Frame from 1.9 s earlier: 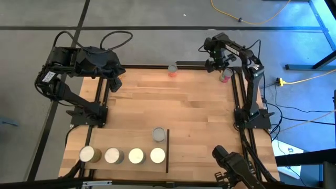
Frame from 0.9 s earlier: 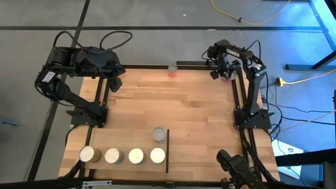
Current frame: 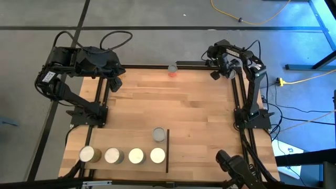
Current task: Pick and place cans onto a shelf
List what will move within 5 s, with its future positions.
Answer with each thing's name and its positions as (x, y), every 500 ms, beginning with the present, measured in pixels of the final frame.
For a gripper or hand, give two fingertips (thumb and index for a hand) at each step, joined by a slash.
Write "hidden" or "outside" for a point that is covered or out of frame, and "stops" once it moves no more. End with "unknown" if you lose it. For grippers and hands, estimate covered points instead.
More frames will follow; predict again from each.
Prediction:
pink can with grey lid: (229, 74) (212, 72) hidden (194, 101) (198, 106) (200, 111) (199, 113) stops
robot's left gripper: (125, 70)/(126, 71) (125, 70)/(126, 71) (125, 71)/(126, 72) (126, 74)/(126, 75) (126, 74)/(126, 75) (126, 74)/(127, 75) (126, 74)/(127, 75) (129, 80)/(129, 81) (156, 86)/(156, 87) (175, 102)/(175, 102) (193, 109)/(192, 112)
robot's right gripper: (228, 78)/(228, 78) (218, 78)/(218, 78) (191, 81)/(192, 81) (190, 101)/(190, 101) (200, 112)/(200, 112) (203, 117)/(204, 116) (202, 117)/(204, 115) (197, 110)/(198, 108) (200, 98)/(201, 96) (212, 94)/(213, 92) (215, 94)/(216, 91)

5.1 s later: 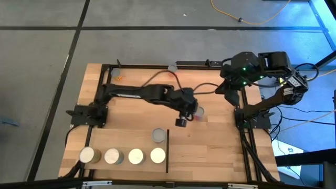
pink can with grey lid: (198, 113) hidden hidden hidden hidden hidden hidden hidden hidden (195, 97) hidden
robot's left gripper: (195, 110)/(194, 113) (201, 116)/(201, 118) (200, 114)/(200, 116) (198, 114)/(197, 117) (200, 115)/(199, 117) (200, 115)/(199, 117) (200, 115)/(199, 117) (199, 115)/(199, 116) (204, 112)/(204, 112) (192, 101)/(192, 101) (169, 103)/(169, 103)
robot's right gripper: (215, 94)/(216, 91) (222, 92)/(222, 90) stops

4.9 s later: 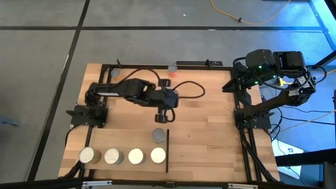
pink can with grey lid: hidden hidden (142, 110) (134, 125) (137, 134) stops
robot's left gripper: (174, 102)/(174, 102) (155, 102)/(155, 102) (143, 113)/(143, 113) (134, 127)/(134, 127) (140, 138)/(140, 138) (140, 142)/(140, 142) (140, 141)/(140, 142) (139, 141)/(139, 142) (139, 140)/(139, 142) (139, 139)/(139, 142) (134, 117)/(135, 119)

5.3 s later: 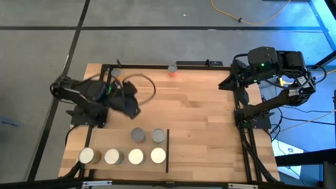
robot's left gripper: (134, 97)/(136, 99) (119, 80)/(120, 81) (118, 81)/(119, 81) (119, 81)/(120, 82) (117, 78)/(118, 78) (118, 76)/(119, 77) stops

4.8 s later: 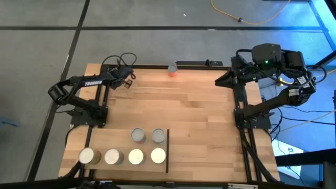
orange patterned can: hidden hidden hidden hidden hidden hidden hidden hidden (109, 114) (97, 126) (95, 136)
robot's left gripper: (119, 74)/(120, 75) (118, 74)/(120, 75) (118, 73)/(120, 74) (118, 73)/(119, 74) (120, 76)/(120, 76) (124, 72)/(124, 72) (123, 74)/(123, 74) (121, 90)/(121, 90) (113, 113)/(113, 113) (96, 131)/(96, 131) (94, 140)/(94, 140)

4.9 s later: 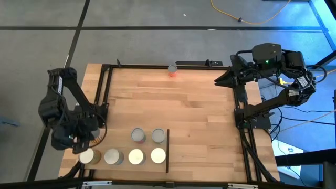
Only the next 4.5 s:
operator's hand: outside outside outside outside outside outside (202, 175)/(196, 168) (198, 172)/(192, 165) (193, 168)/(188, 162) (191, 168)/(186, 161)
robot's left gripper: (94, 139)/(94, 139) (96, 142)/(96, 142) (97, 141)/(97, 143) (102, 136)/(102, 138) (109, 120)/(109, 121) (110, 116)/(110, 118) (115, 106)/(115, 108) (117, 98)/(118, 99) stops
robot's right gripper: (214, 85)/(214, 82) (214, 85)/(214, 82) (214, 85)/(214, 82) (211, 80)/(211, 78) (193, 64)/(194, 62) (181, 63)/(182, 61) (178, 70)/(178, 68) (178, 72)/(177, 70) (177, 73)/(176, 71) (176, 74)/(175, 72)

